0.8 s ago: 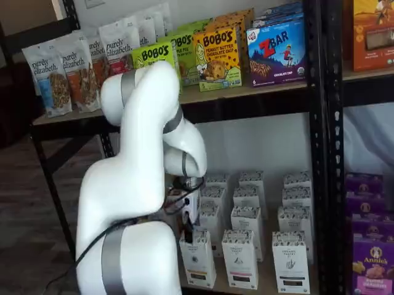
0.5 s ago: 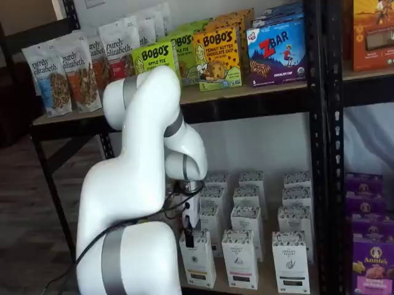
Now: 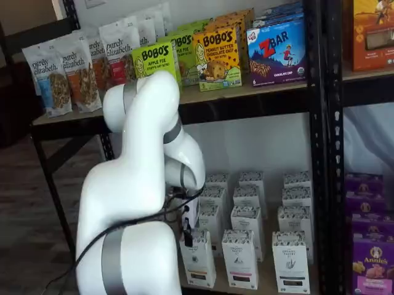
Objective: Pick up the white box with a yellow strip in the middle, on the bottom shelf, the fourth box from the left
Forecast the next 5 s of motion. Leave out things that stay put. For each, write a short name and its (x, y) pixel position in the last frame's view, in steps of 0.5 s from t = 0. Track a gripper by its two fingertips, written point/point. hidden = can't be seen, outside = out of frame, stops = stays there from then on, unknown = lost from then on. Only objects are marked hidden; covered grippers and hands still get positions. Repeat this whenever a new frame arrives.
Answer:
white box with yellow strip: (198, 259) (198, 259) (198, 259) (198, 259) (198, 259) (198, 259) (198, 259) (198, 259) (195, 261) (190, 267) (187, 274)
gripper: (189, 239)/(195, 222) (191, 240)/(197, 222) (196, 241)/(201, 224) (197, 243)/(202, 227) (197, 246)/(202, 229) (198, 246)/(202, 232) (198, 246)/(202, 233) (199, 244)/(202, 235) (196, 246)/(199, 237) (191, 252)/(194, 243) (187, 260)/(191, 250)

